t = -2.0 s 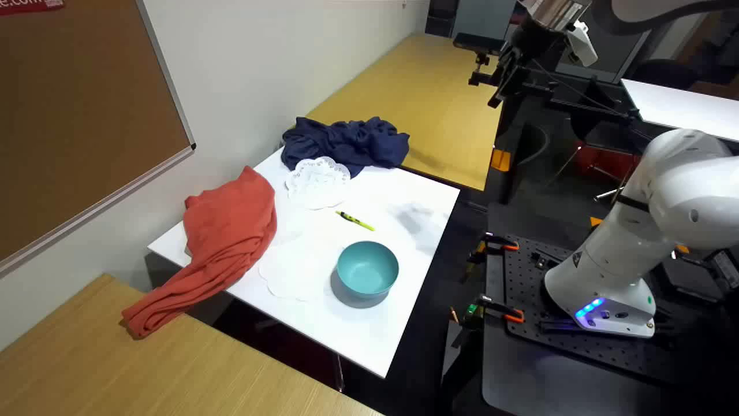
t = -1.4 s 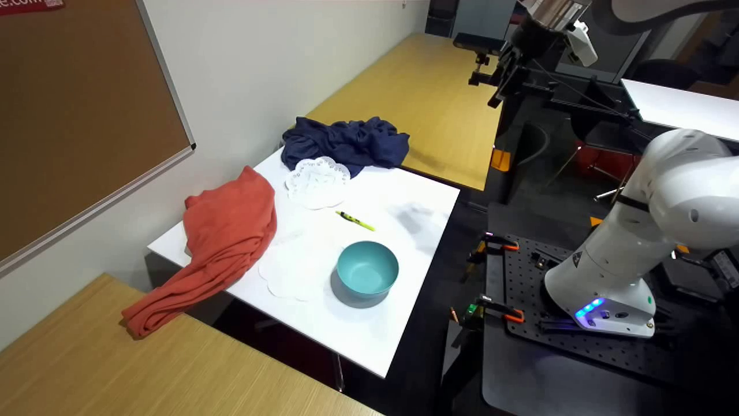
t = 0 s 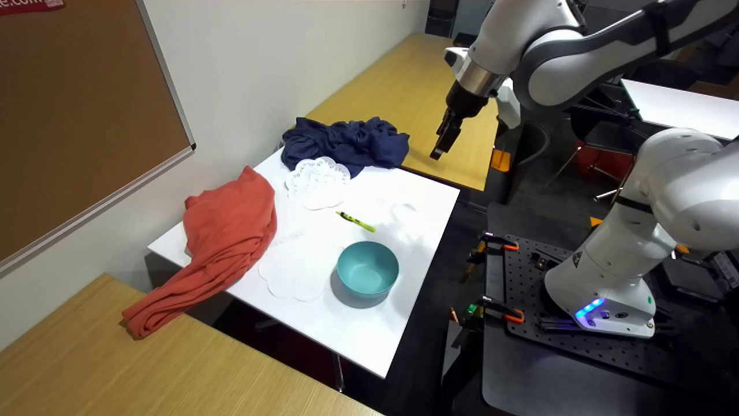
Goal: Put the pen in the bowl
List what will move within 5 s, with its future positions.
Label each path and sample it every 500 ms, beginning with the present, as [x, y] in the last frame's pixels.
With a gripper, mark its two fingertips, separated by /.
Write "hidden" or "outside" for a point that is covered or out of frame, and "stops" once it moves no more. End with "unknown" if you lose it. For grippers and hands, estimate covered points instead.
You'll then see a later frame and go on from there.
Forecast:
gripper: [439, 134]/[434, 156] [416, 158]/[410, 180] [399, 169]/[392, 190] [383, 181]/[375, 201] [371, 189]/[362, 208] [369, 189]/[360, 208] [362, 194]/[351, 212] [359, 200]/[348, 217] [359, 203]/[347, 220] [356, 208]/[347, 220] [351, 213]/[349, 216]

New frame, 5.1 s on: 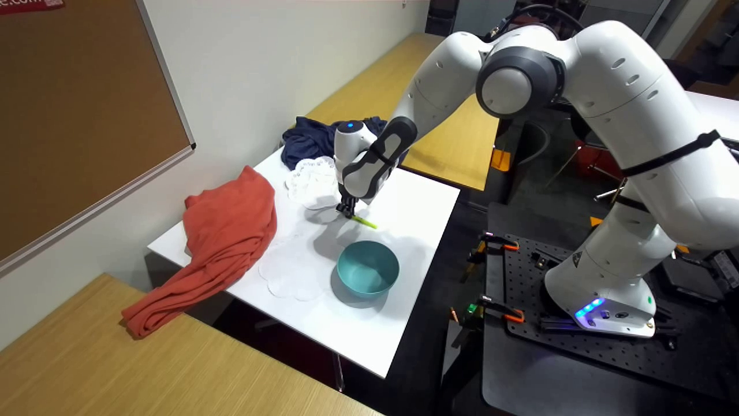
yellow-green pen: [358, 218] [353, 213] [359, 202] [372, 201] [377, 215] [374, 234] [368, 259] [362, 270] stops
gripper: [351, 213]/[349, 216] [346, 208]/[344, 210] [353, 197]/[351, 200] [363, 195]/[362, 198] [368, 212]/[368, 216] [362, 231]/[363, 236] [357, 256]/[359, 260] [353, 259]/[355, 264] [348, 250]/[357, 268] [345, 241]/[358, 267] [339, 231]/[351, 258]

